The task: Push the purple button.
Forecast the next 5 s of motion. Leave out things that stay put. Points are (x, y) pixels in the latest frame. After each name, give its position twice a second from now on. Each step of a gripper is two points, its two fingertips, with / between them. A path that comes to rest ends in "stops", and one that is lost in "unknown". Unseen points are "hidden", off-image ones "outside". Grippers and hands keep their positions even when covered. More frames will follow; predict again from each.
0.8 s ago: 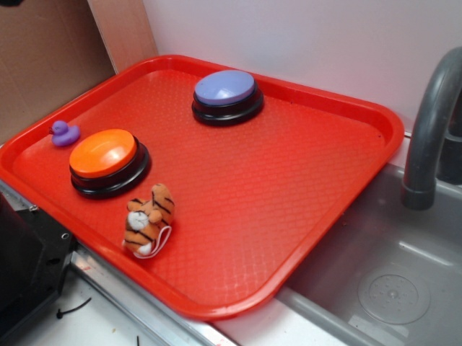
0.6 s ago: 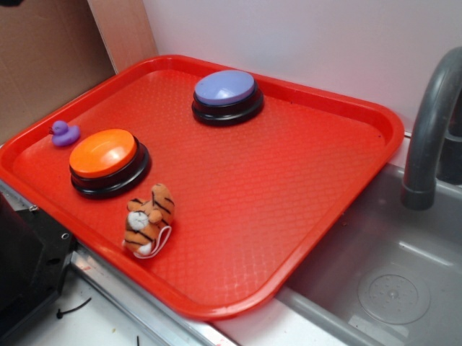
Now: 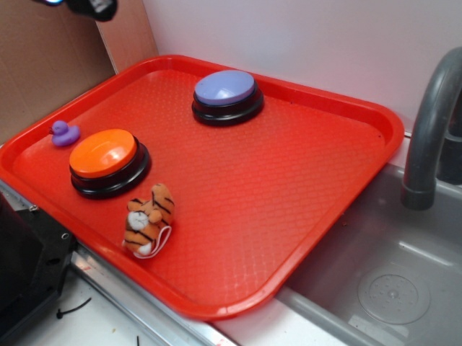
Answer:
robot's right gripper: (67, 2)/(108, 11) (142, 38)/(180, 45) (192, 59)/(223, 75) (204, 73)/(234, 90) (189, 63)/(219, 81) (184, 48)/(214, 66) (199, 78)/(227, 97) (198, 78)/(226, 98) (175, 21)/(203, 39) (161, 8)/(189, 26) outside/(177, 17)

